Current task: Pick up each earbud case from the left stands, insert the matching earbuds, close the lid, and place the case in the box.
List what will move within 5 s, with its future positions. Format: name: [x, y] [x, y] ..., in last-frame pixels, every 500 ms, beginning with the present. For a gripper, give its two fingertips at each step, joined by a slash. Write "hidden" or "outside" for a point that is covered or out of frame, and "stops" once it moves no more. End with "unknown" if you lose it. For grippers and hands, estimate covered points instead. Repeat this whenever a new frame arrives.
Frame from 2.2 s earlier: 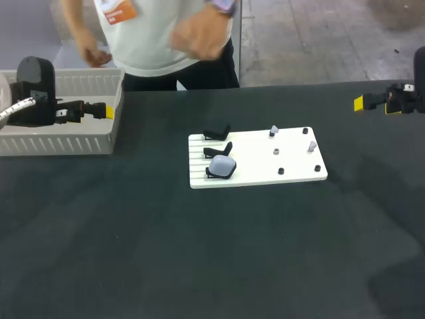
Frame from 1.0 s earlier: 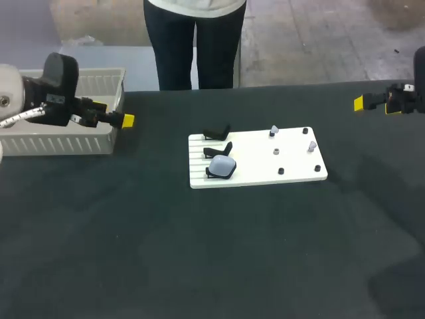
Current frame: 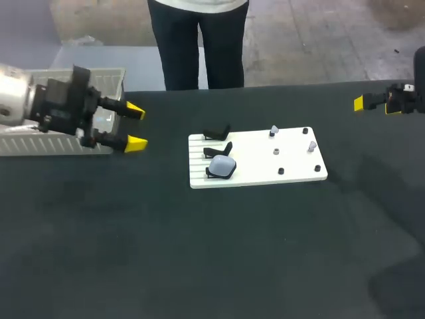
robot's left gripper: [141, 115]/[142, 142] [171, 138]/[178, 169] [182, 142]/[191, 173] [187, 148]/[194, 178] [196, 151]/[204, 179] [206, 153]/[214, 181] [213, 156]/[219, 178] [217, 160]/[221, 177] [221, 163]/[224, 178] [223, 165]/[225, 177] [223, 166]/[225, 174]

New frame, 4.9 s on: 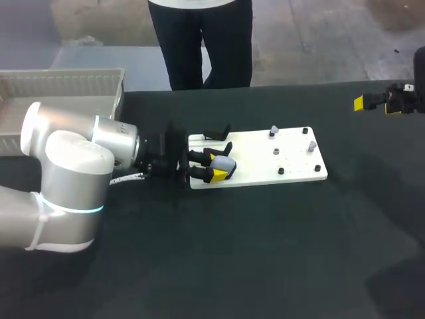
lavender earbud case: [222, 165] [222, 165] [220, 155] [221, 136] [240, 125] [255, 123] [255, 122] [256, 122] [254, 120] [250, 117] [245, 114]
robot's left gripper: [223, 166]/[225, 174] [223, 166]/[224, 173] [222, 158]/[223, 165] [218, 137]/[220, 145] [240, 124]/[242, 132] [263, 122]/[264, 130] [265, 122]/[266, 130] [264, 125]/[265, 133] [253, 123]/[254, 130] [246, 116]/[247, 123] [249, 115]/[250, 123]
robot's right gripper: [357, 107]/[386, 110] [357, 107]/[386, 110] [357, 107]/[386, 110] [350, 109]/[379, 111] [296, 125]/[324, 123] [277, 133]/[305, 129] [272, 130]/[300, 126] [272, 123]/[300, 120] [290, 127]/[319, 124] [307, 142]/[339, 137] [311, 143]/[346, 133]

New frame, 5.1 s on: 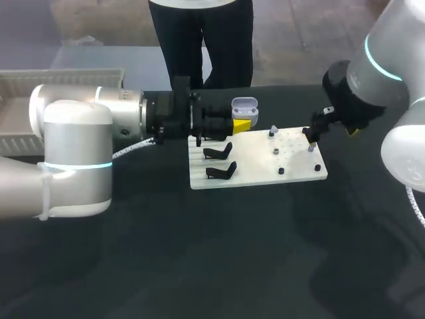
lavender earbud: [312, 146] [312, 146] [312, 146] [312, 146] [312, 146] [312, 146] [313, 145] [313, 138] [314, 130] [304, 114] [304, 116]
robot's right gripper: [312, 143]/[348, 132] [311, 144]/[348, 131] [302, 156]/[337, 141] [299, 154]/[334, 138] [309, 151]/[326, 144] [308, 150]/[322, 144] [309, 150]/[321, 145] [312, 149]/[318, 146] [312, 134]/[318, 131] [301, 118]/[308, 115] [302, 117]/[309, 114]

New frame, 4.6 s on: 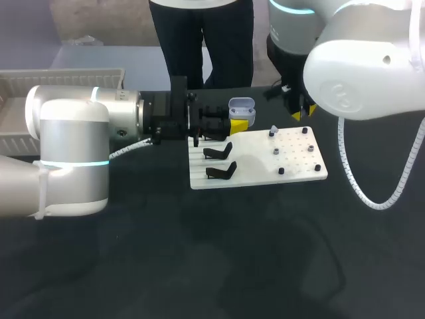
lavender earbud: [303, 114] [304, 116] [295, 120] [284, 115] [271, 108] [252, 98] [247, 102] [247, 103] [247, 104] [246, 106] [247, 109]
robot's right gripper: [301, 116]/[308, 112] [302, 118]/[309, 115] [293, 121]/[301, 122] [283, 118]/[290, 121] [272, 107]/[279, 111] [251, 99]/[258, 103] [245, 103]/[253, 105] [247, 104]/[254, 107] [246, 105]/[254, 107] [246, 106]/[253, 109] [245, 109]/[252, 112]

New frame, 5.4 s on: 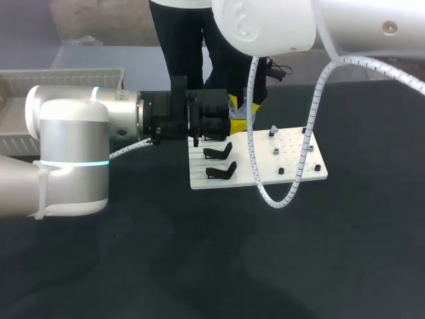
robot's right gripper: [242, 108]/[254, 113] [240, 85]/[266, 92] [258, 93]/[306, 102] [271, 94]/[317, 108] [283, 97]/[327, 111] [273, 112]/[312, 123] [261, 127]/[297, 137] [263, 128]/[291, 136] [266, 130]/[286, 136] [267, 131]/[283, 136] [267, 132]/[281, 136]

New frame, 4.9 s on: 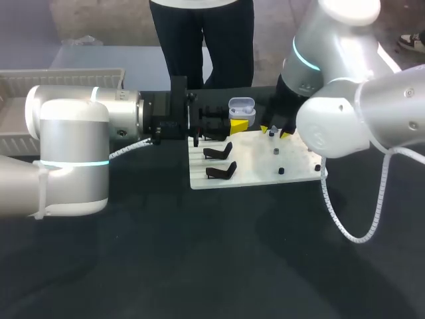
lavender earbud: [274, 130] [274, 130] [274, 130] [275, 129] [279, 122] [291, 111] [293, 106] [271, 104] [247, 99] [239, 97] [240, 98]
robot's right gripper: [267, 132]/[281, 136] [267, 133]/[280, 137] [269, 133]/[278, 136] [272, 133]/[278, 135] [274, 124]/[281, 126] [287, 113]/[294, 114] [290, 109]/[298, 110] [266, 108]/[275, 108] [242, 100]/[250, 99] [234, 99]/[242, 97] [235, 99]/[243, 97]

